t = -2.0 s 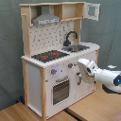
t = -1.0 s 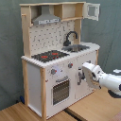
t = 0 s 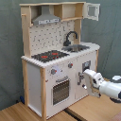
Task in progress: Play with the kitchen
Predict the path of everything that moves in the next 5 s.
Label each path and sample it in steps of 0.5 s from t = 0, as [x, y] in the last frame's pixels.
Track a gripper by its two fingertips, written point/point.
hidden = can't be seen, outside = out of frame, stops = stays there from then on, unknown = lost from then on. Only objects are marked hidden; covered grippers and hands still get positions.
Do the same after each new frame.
white toy oven door with window: [61, 92] [61, 92] [61, 92] [61, 92] [61, 92] [61, 92] [61, 92] [61, 93] [62, 93] [63, 94] [64, 95]
gripper: [80, 76]/[82, 85] [82, 75]/[83, 85] [81, 73]/[82, 83] [78, 73]/[79, 82] [74, 73]/[75, 82] [70, 73]/[72, 83] [66, 74]/[68, 83] [67, 76]/[67, 80] [68, 78]/[68, 78] [69, 79]/[69, 79] [71, 80]/[71, 80]

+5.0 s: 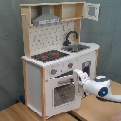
white toy oven door with window: [64, 95] [65, 96] [66, 97] [67, 98] [67, 99] stops
gripper: [71, 80]/[71, 80] [72, 82]/[72, 82] [73, 83]/[73, 83] [74, 85]/[74, 85] [75, 86]/[75, 86] [75, 84]/[75, 90] [78, 86]/[79, 96] [81, 83]/[82, 93] [83, 81]/[84, 90] [83, 78]/[85, 87] [83, 76]/[87, 85]

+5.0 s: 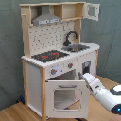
gripper: [83, 76]/[87, 85] [85, 76]/[90, 83] [88, 74]/[94, 81] [90, 70]/[97, 77] [93, 67]/[101, 72] [96, 64]/[104, 70] [97, 65]/[106, 71] [97, 65]/[107, 70] [97, 64]/[107, 68] [95, 68]/[106, 72] [94, 71]/[105, 74]

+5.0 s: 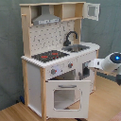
gripper: [94, 71]/[105, 74] [92, 70]/[103, 72] [91, 69]/[101, 72] [88, 71]/[98, 73] [84, 72]/[95, 74] [81, 73]/[91, 75] [78, 75]/[88, 77] [77, 77]/[87, 78] [77, 80]/[87, 80] [82, 80]/[82, 80] [82, 85]/[82, 85]

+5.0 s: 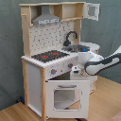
white toy oven door with window: [68, 99] [68, 100] [68, 104] [68, 104] stops
gripper: [82, 85]/[82, 85] [82, 89]/[82, 89] [82, 94]/[82, 94] [83, 90]/[83, 90] [83, 88]/[84, 88] [78, 86]/[90, 87] [80, 85]/[91, 86] [80, 81]/[90, 82] [79, 77]/[90, 78] [79, 73]/[89, 73] [79, 69]/[89, 69]

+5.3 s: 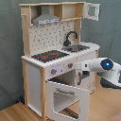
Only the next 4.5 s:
gripper: [79, 67]/[89, 66] [79, 64]/[88, 64] [79, 63]/[88, 63] [79, 64]/[87, 63] [80, 65]/[87, 64] [81, 65]/[88, 64] [81, 65]/[87, 62] [79, 64]/[85, 61] [77, 65]/[83, 61] [73, 65]/[79, 63]

